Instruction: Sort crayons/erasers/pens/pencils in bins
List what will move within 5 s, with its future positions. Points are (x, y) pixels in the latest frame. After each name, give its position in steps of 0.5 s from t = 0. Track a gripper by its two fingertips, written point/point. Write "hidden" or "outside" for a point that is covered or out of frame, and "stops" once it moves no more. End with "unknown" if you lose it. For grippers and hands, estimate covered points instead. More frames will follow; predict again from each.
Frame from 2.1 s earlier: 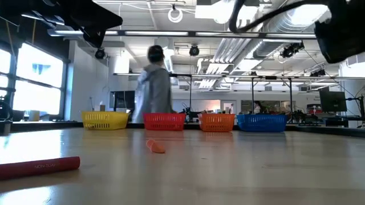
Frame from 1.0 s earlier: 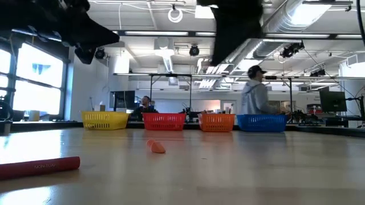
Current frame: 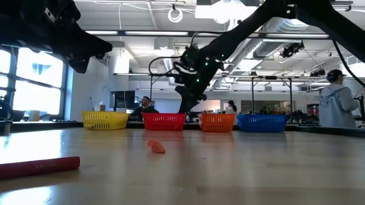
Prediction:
robot's left gripper: (112, 47)/(112, 47) (112, 59)/(112, 59) (124, 61)/(124, 61) (149, 76)/(148, 75) (157, 123)/(149, 123) (157, 153)/(152, 156) (177, 106)/(177, 106) (172, 82)/(172, 82) (169, 111)/(169, 111) (166, 113)/(168, 113) (173, 97)/(175, 97)
robot's right gripper: (180, 113)/(180, 113) (179, 114)/(182, 113) (179, 89)/(179, 89) (204, 60)/(204, 60) (222, 47)/(222, 47) stops

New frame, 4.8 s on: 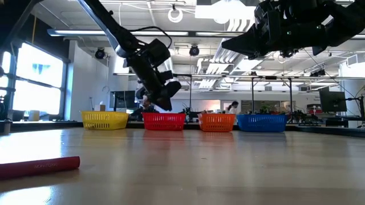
red pencil: (39, 167) (39, 167) (39, 167) (39, 167) (38, 167) (38, 166) (44, 154) (81, 108) (155, 62) (192, 43) (191, 38)
robot's left gripper: (168, 110)/(170, 110) (181, 75)/(181, 75) (107, 45)/(107, 45) outside outside outside outside (64, 95)/(64, 95) (163, 67)/(163, 67) (192, 44)/(192, 44) (189, 40)/(189, 40)
robot's right gripper: (222, 45)/(222, 45) (222, 46)/(222, 46) (222, 46)/(222, 46) (222, 48)/(222, 48) (222, 46)/(222, 46) (223, 48)/(223, 48) (224, 52)/(224, 52) (226, 52)/(226, 52) (214, 53)/(214, 53) (205, 31)/(204, 35) (192, 18)/(190, 30)

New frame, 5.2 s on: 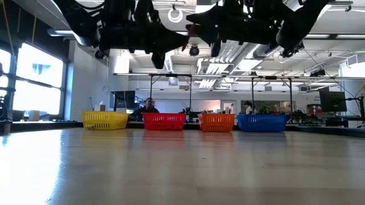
red pencil: (189, 37) (190, 47) (193, 63) (213, 110) hidden hidden hidden hidden hidden hidden hidden
robot's left gripper: (188, 40)/(188, 40) (185, 41)/(185, 38) (172, 52)/(171, 47) (160, 55)/(160, 55) (137, 47)/(137, 47) (113, 45)/(113, 45) (98, 36)/(98, 36) (100, 50)/(100, 50) (102, 61)/(102, 61) stops
robot's right gripper: (187, 19)/(187, 27) (183, 20)/(183, 21) (189, 53)/(189, 53) (206, 106)/(206, 106) (205, 98)/(209, 99) (215, 75)/(215, 75) (263, 62)/(263, 62) (277, 64)/(277, 64) (276, 67)/(276, 67) stops

